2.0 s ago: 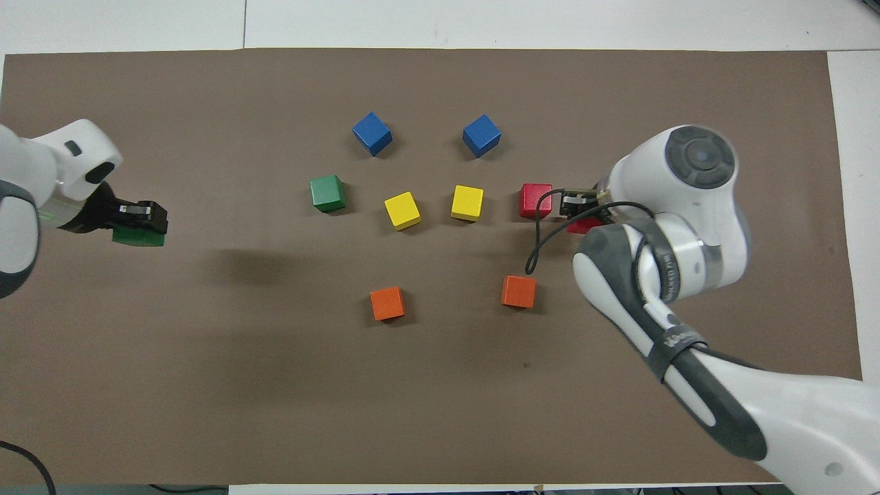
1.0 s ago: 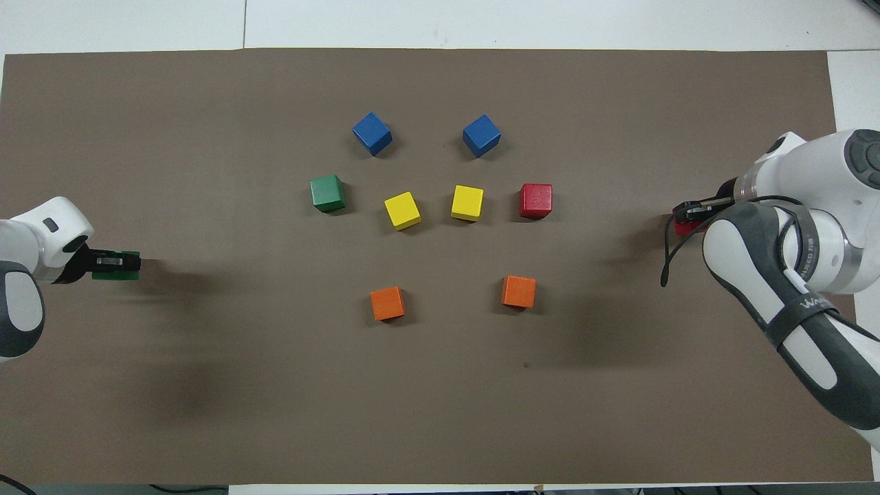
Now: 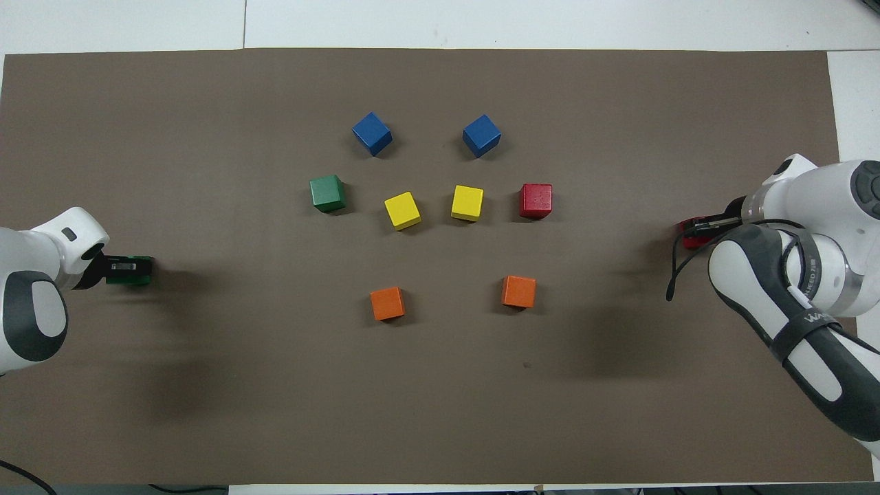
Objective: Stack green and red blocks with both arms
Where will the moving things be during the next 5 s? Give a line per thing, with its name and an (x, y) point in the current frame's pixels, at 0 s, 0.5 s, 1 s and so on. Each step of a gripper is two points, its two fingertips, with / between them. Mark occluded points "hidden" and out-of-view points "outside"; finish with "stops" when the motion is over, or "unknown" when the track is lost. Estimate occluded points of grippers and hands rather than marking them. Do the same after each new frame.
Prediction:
green block: (327, 193) (327, 193) (327, 193) (327, 193) (327, 193) (327, 193) (327, 193) (328, 193) (328, 195) (218, 189) (122, 216)
red block: (536, 201) (536, 201) (536, 201) (536, 201) (536, 201) (536, 201) (536, 201) (555, 192) (620, 163) (692, 190) (723, 208)
robot's left gripper: (145, 265)/(117, 265) (149, 266)/(111, 266) (139, 246)/(89, 245) (185, 167)/(127, 170) (318, 173)/(265, 182) (342, 174)/(294, 182) (346, 180)/(299, 188) (346, 184)/(304, 191) (343, 186)/(317, 190) (269, 169)/(239, 174) (126, 209)/(93, 208)
robot's right gripper: (715, 227)/(687, 230) (720, 227)/(682, 231) (762, 201)/(708, 205) (641, 173)/(581, 166) (588, 168)/(534, 158) (563, 175)/(513, 167) (561, 188)/(513, 181) (553, 200)/(520, 195) (638, 159)/(608, 159) (719, 180)/(688, 184) (742, 202)/(711, 207)

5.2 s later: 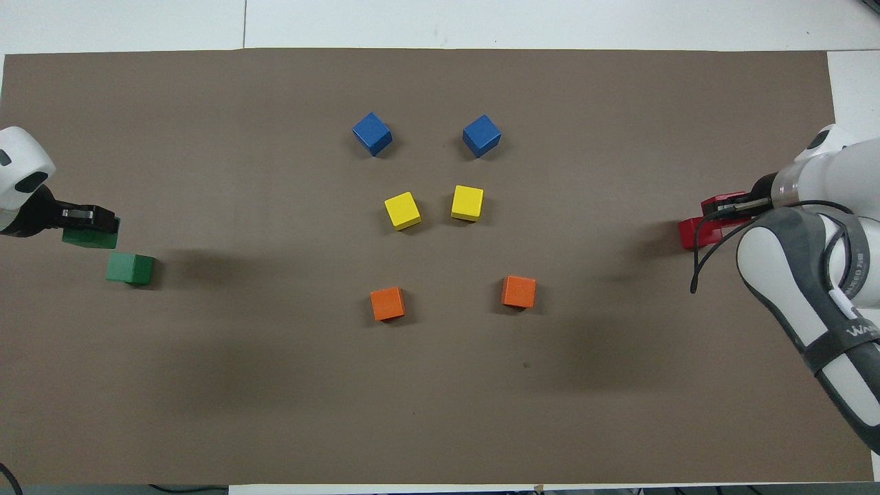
green block: (91, 232) (105, 256) (102, 260) (108, 259) stops
red block: (726, 212) (719, 221) stops
robot's left gripper: (110, 224)/(78, 222) (123, 248)/(92, 248) (119, 253)/(90, 253) (124, 252)/(95, 251) (126, 254)/(97, 253) (127, 255)/(98, 254) (134, 255)/(85, 252) (114, 237)/(61, 232) (75, 209)/(17, 203) (44, 213)/outside (48, 203)/outside
robot's right gripper: (738, 206)/(708, 211) (729, 216)/(700, 220) (726, 224)/(697, 227) (726, 224)/(697, 228) (729, 219)/(700, 224) (730, 220)/(701, 225) (729, 221)/(700, 225) (727, 222)/(698, 226) (726, 221)/(697, 226) (739, 219)/(689, 228) (756, 202)/(703, 209)

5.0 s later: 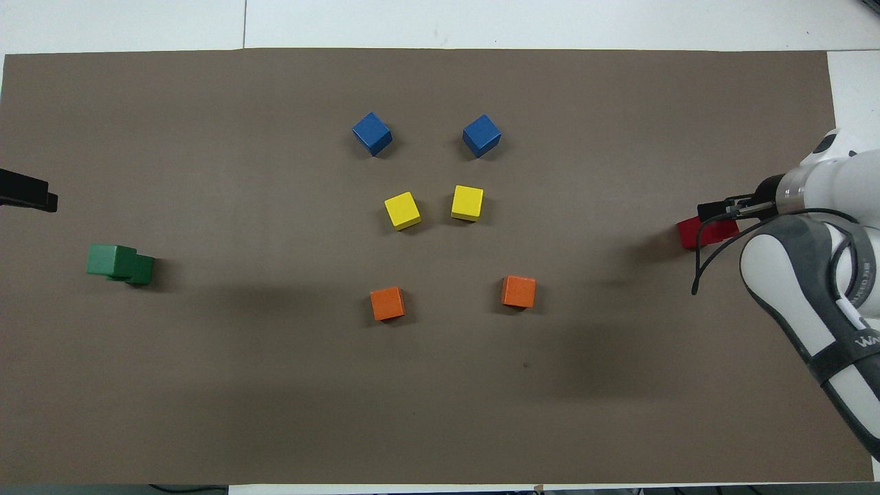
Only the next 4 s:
robot's left gripper: (47, 203)/outside (64, 215)/outside (73, 221)/outside (69, 219)/outside (70, 211)/outside (68, 205)/outside stops
robot's right gripper: (754, 202)/(701, 211) (801, 221)/(738, 228) (852, 253)/(778, 261) (838, 229)/(767, 236) (847, 213)/(775, 219) (836, 211)/(763, 218) (849, 217)/(776, 222) (854, 220)/(780, 224) (862, 220)/(787, 224)

